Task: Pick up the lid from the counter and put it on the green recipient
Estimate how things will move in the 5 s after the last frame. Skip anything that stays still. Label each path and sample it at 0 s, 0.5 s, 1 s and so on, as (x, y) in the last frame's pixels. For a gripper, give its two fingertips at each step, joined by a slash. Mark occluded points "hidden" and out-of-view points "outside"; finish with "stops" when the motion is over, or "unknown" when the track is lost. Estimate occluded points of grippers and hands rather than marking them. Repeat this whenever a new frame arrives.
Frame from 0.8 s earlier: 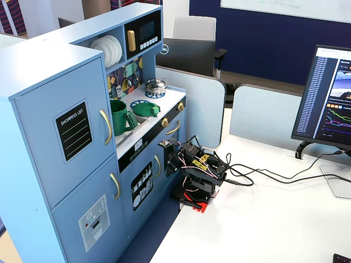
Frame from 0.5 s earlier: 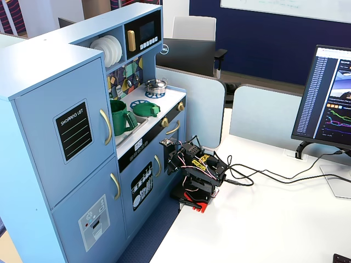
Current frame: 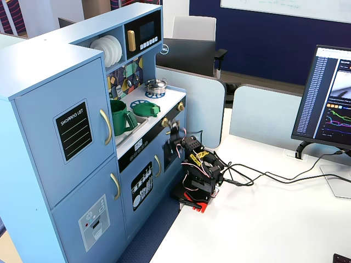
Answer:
green lid: (146, 110) (146, 110) (146, 110) (146, 110) (135, 104) (123, 99) (119, 99) (119, 103) stops
black robot gripper: (164, 157)/(166, 155) (158, 142)/(162, 139) (152, 127)/(157, 124) (146, 112)/(152, 108) (137, 106)/(142, 103) (127, 100)/(131, 98) (123, 101)/(125, 99) (121, 105)/(124, 103) (129, 119)/(132, 117) (143, 140)/(145, 138) (157, 161)/(159, 160)

